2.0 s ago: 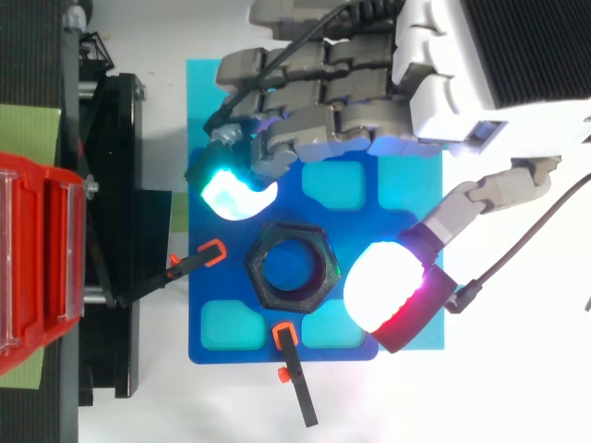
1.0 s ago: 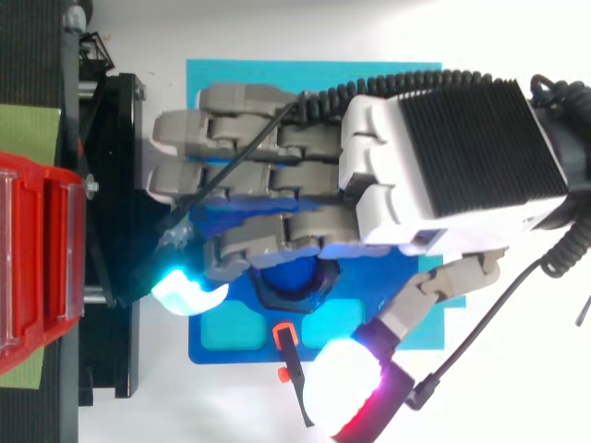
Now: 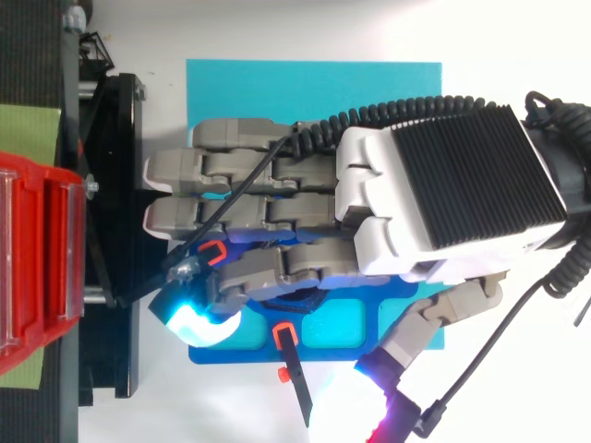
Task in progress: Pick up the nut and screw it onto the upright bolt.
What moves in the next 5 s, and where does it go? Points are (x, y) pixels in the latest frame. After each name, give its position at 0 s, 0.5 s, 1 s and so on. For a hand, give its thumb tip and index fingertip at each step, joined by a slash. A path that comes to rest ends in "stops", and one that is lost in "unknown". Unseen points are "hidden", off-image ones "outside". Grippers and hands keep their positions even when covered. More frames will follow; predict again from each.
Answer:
five-fingered robot hand: (338, 434)/(201, 332) (339, 422)/(209, 320) (342, 409)/(217, 307) (346, 394)/(223, 294) (351, 378)/(230, 281) (353, 357)/(231, 264) (354, 333)/(227, 245) (356, 318)/(241, 231) (358, 302)/(265, 215) (361, 291)/(280, 204) (367, 284)/(285, 196)

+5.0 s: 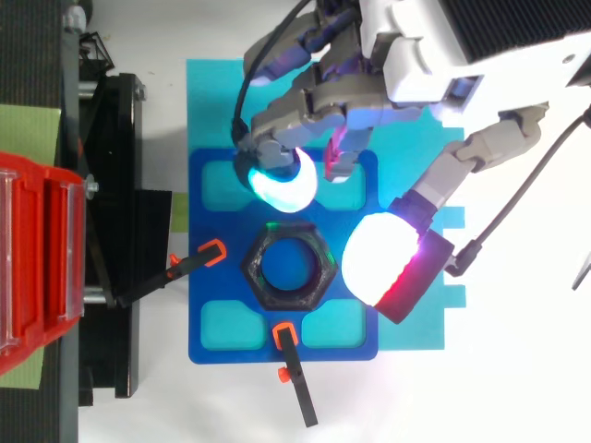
five-fingered robot hand: (367, 284)/(285, 196) (375, 290)/(200, 205) (361, 330)/(192, 246) (347, 383)/(190, 295) (349, 400)/(205, 314) (350, 396)/(209, 311) (353, 375)/(213, 293) (356, 355)/(218, 274) (367, 320)/(236, 240) (381, 283)/(278, 204) (388, 284)/(299, 203)

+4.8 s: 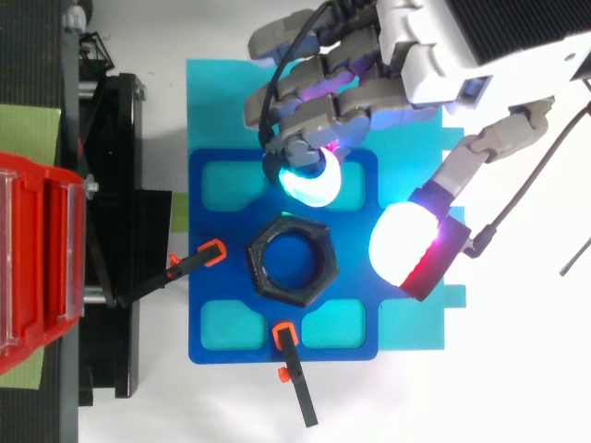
five-fingered robot hand: (392, 267)/(312, 190) (382, 311)/(279, 223) (373, 354)/(245, 255) (365, 392)/(217, 285) (361, 406)/(210, 301) (359, 402)/(209, 296) (361, 396)/(212, 293) (363, 386)/(216, 286) (366, 373)/(226, 275) (372, 353)/(242, 260) (378, 333)/(259, 245)

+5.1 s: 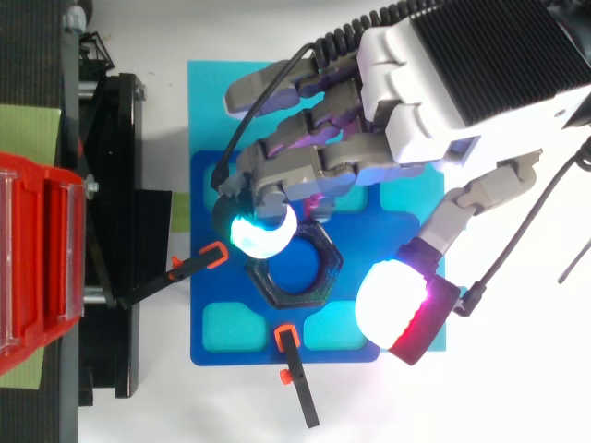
five-fingered robot hand: (380, 329)/(262, 242) (386, 307)/(275, 227) (400, 273)/(313, 193) (400, 271)/(283, 189) (377, 334)/(204, 252) (362, 389)/(194, 311) (364, 382)/(206, 311) (361, 382)/(209, 312) (349, 373)/(209, 305) (351, 363)/(217, 294) (353, 354)/(226, 284)

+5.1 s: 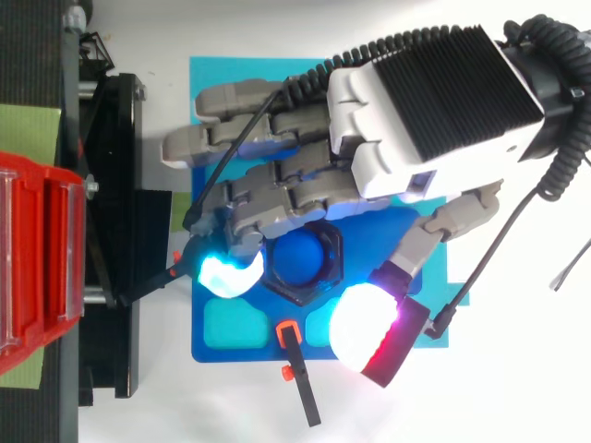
black hex nut: (301, 259) (299, 262) (297, 266) (293, 269) (287, 265) (287, 265) (287, 265) (287, 265) (287, 265) (290, 265) (293, 265)
five-fingered robot hand: (354, 352)/(228, 281) (357, 338)/(235, 258) (362, 323)/(244, 236) (373, 303)/(269, 217) (385, 293)/(292, 206) (380, 327)/(203, 232) (365, 380)/(166, 309) (363, 365)/(187, 302) (361, 351)/(209, 294) (362, 335)/(221, 278) (364, 320)/(231, 260)

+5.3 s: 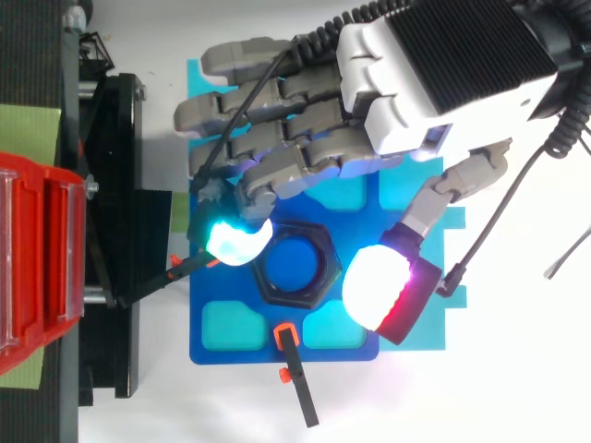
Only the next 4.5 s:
five-fingered robot hand: (366, 310)/(237, 249) (381, 280)/(289, 210) (384, 284)/(282, 211) (377, 312)/(238, 240) (370, 340)/(193, 268) (357, 347)/(187, 276) (347, 344)/(192, 275) (339, 338)/(197, 272) (333, 333)/(204, 269) (336, 332)/(218, 266)

